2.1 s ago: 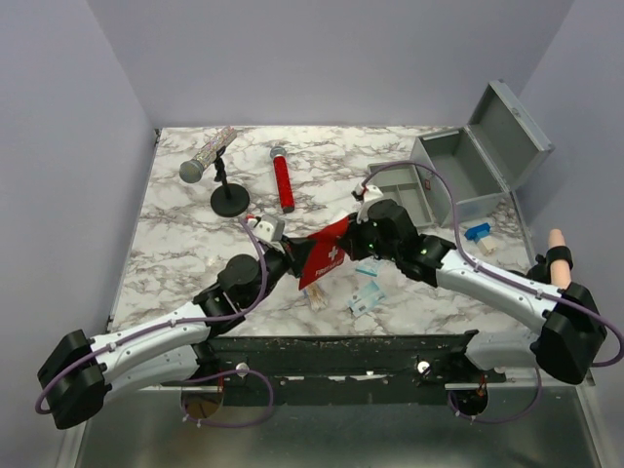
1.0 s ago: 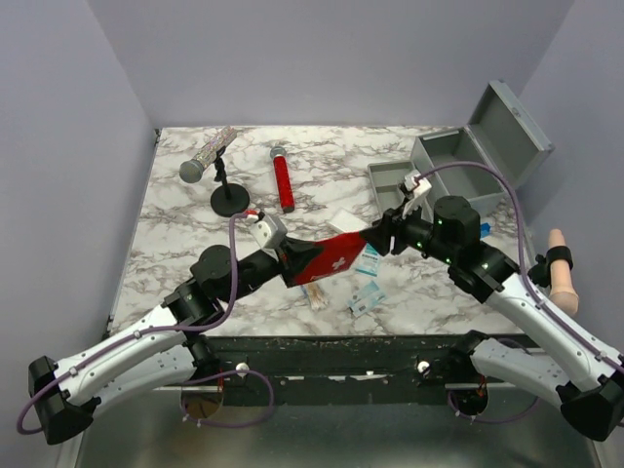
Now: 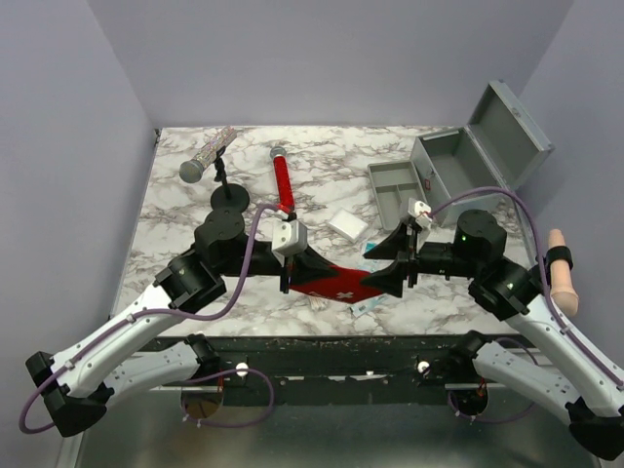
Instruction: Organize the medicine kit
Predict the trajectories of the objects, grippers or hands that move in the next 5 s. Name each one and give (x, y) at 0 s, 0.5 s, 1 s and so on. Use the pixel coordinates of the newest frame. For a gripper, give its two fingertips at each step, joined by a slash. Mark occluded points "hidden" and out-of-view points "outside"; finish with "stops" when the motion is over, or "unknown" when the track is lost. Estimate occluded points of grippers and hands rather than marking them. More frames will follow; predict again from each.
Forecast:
red first aid pouch: (338, 283) (344, 251) (409, 150) (452, 133) (451, 146) (455, 153) (451, 165) (463, 163) (461, 166) (452, 176) (452, 176)
robot's left gripper: (339, 273)/(339, 273) (334, 239)/(340, 261) (270, 201)/(302, 215) (277, 216)/(307, 228) (286, 223)/(314, 237) (297, 230)/(323, 245) (301, 232)/(327, 247) (305, 236)/(331, 250) (309, 238)/(335, 253) (314, 239)/(339, 253) (303, 237)/(330, 244)
robot's right gripper: (361, 280)/(364, 256) (362, 259)/(362, 259) (421, 153)/(421, 153) (464, 131)/(464, 131) (454, 143)/(454, 143) (457, 154)/(457, 154) (452, 167)/(467, 173) (470, 145)/(487, 153) (456, 162)/(471, 167) (441, 166)/(454, 171) (429, 132)/(445, 137)

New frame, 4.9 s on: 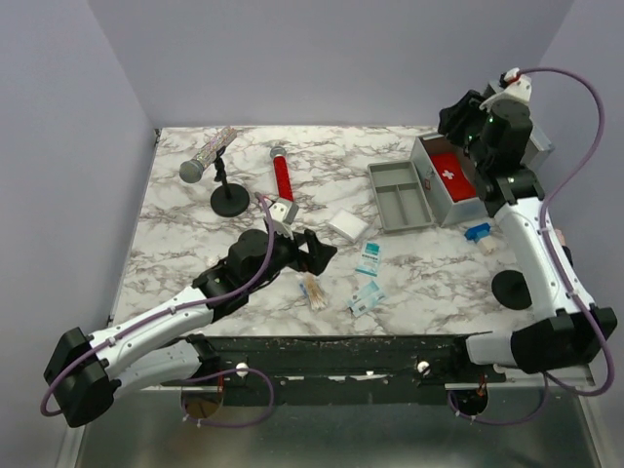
white gauze packet: (348, 225) (348, 225) (348, 225) (348, 225) (348, 225) (350, 225) (343, 222) (346, 243) (355, 257) stops
robot's left gripper: (309, 236)/(335, 247) (287, 244)/(316, 243) (285, 248)/(313, 250) (288, 260)/(316, 263) (286, 260)/(314, 263) (288, 258)/(316, 261) (306, 236)/(331, 239) (319, 227)/(342, 230) (307, 234)/(330, 234) (304, 245)/(328, 245) (302, 249)/(326, 248)
robot's right gripper: (444, 112)/(460, 118) (390, 201)/(404, 203) (372, 190)/(385, 192) (343, 217)/(362, 212) (343, 227)/(358, 222) (357, 227)/(357, 227) (354, 222)/(354, 222) (353, 227)/(353, 227) (353, 229)/(359, 229) (377, 249)/(396, 253) (374, 258)/(378, 260)

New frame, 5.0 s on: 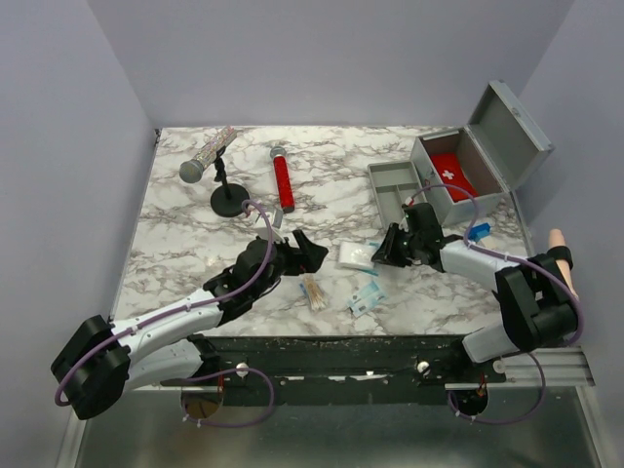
white gauze packet: (357, 255) (359, 238) (355, 237) (357, 238) (355, 243) (354, 241) (363, 225) (374, 204) (384, 184) (387, 161) (388, 170)
robot's left gripper: (302, 249)/(326, 248) (304, 249)/(328, 249) (327, 231)/(339, 235) (343, 237)/(347, 239) (338, 229)/(346, 236) (331, 230)/(341, 238) (341, 235)/(346, 239) (349, 229)/(349, 230) (375, 184)/(376, 184) (381, 155)/(383, 155) (378, 169)/(379, 169)
robot's right gripper: (374, 258)/(378, 260) (377, 240)/(377, 240) (376, 238)/(376, 238) (376, 240)/(376, 240) (375, 242)/(375, 242) (376, 239)/(376, 239) (375, 240)/(375, 240) (374, 235)/(382, 232) (402, 236)/(418, 235) (408, 243)/(424, 243) (410, 242)/(426, 243)

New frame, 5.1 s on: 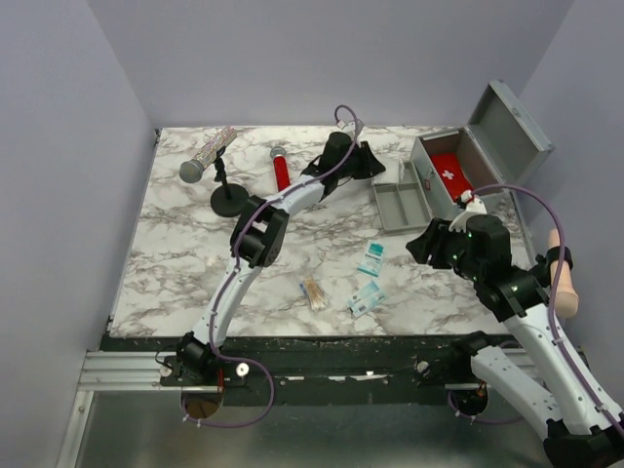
white gauze packet: (388, 173) (388, 175) (387, 175) (387, 175) (387, 174) (380, 173) (342, 180) (326, 197) (310, 214) (305, 219) (305, 219)
grey divided tray: (401, 196) (401, 196) (401, 196) (401, 196) (399, 196) (386, 196) (359, 200) (346, 213) (332, 226) stops
robot's left gripper: (377, 168)/(382, 167) (353, 165)/(374, 161) (326, 183)/(350, 181) (280, 232)/(305, 232) (277, 242)/(302, 242) (279, 246)/(303, 245) (277, 245)/(301, 245) (268, 243)/(292, 243) (269, 247)/(295, 244) (272, 236)/(298, 232) (294, 223)/(300, 222)
robot's right gripper: (409, 244)/(425, 245) (405, 241)/(421, 244) (397, 199)/(409, 202) (402, 202)/(414, 203) (400, 209)/(404, 210) (392, 213)/(392, 213) (361, 207)/(361, 207) (348, 227)/(348, 227) (340, 232)/(340, 231) (345, 205)/(354, 197) (360, 210)/(363, 208)

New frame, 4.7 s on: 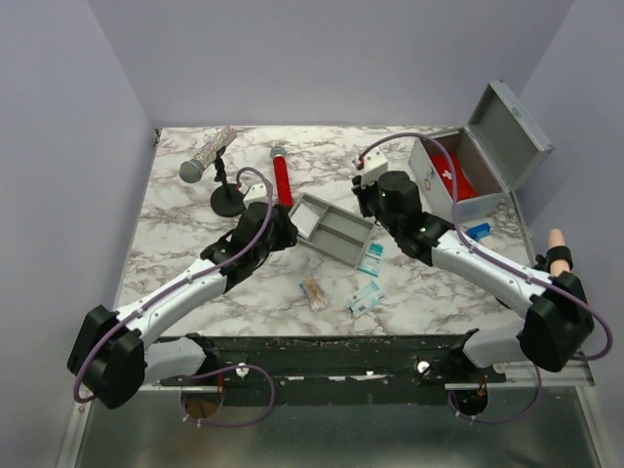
robot's left gripper: (282, 230)/(296, 228) (300, 221)/(303, 220) (303, 220)/(303, 220) (291, 191)/(314, 185) (258, 241)/(284, 232) (263, 262)/(288, 253) (267, 266)/(293, 257) stops
robot's right gripper: (356, 189)/(360, 187) (359, 226)/(362, 224) (358, 229)/(361, 228) (358, 229)/(379, 224) (380, 229)/(386, 229) (368, 277)/(388, 276) (368, 293)/(385, 291) (378, 294)/(378, 294) (371, 253)/(371, 253) (364, 281)/(380, 278) (361, 293)/(379, 290)

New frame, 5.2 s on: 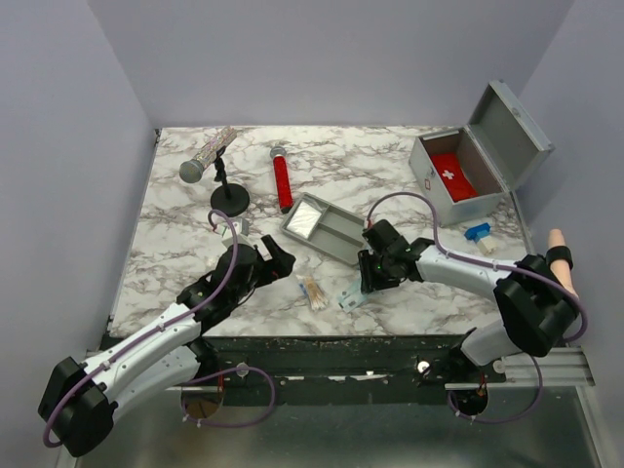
light blue bandage packet: (355, 294) (351, 295) (353, 251) (340, 262) (331, 269) (331, 269) (331, 269) (331, 268) (335, 244) (344, 217) (350, 216)
robot's right gripper: (362, 291)/(374, 289) (370, 293)/(370, 293) (355, 236)/(355, 236) (351, 212)/(351, 212) (341, 241)/(355, 241) (340, 254)/(350, 253) (340, 256)/(347, 255) (342, 255)/(342, 255) (343, 232)/(343, 232) (357, 207)/(357, 207) (360, 210)/(360, 210)

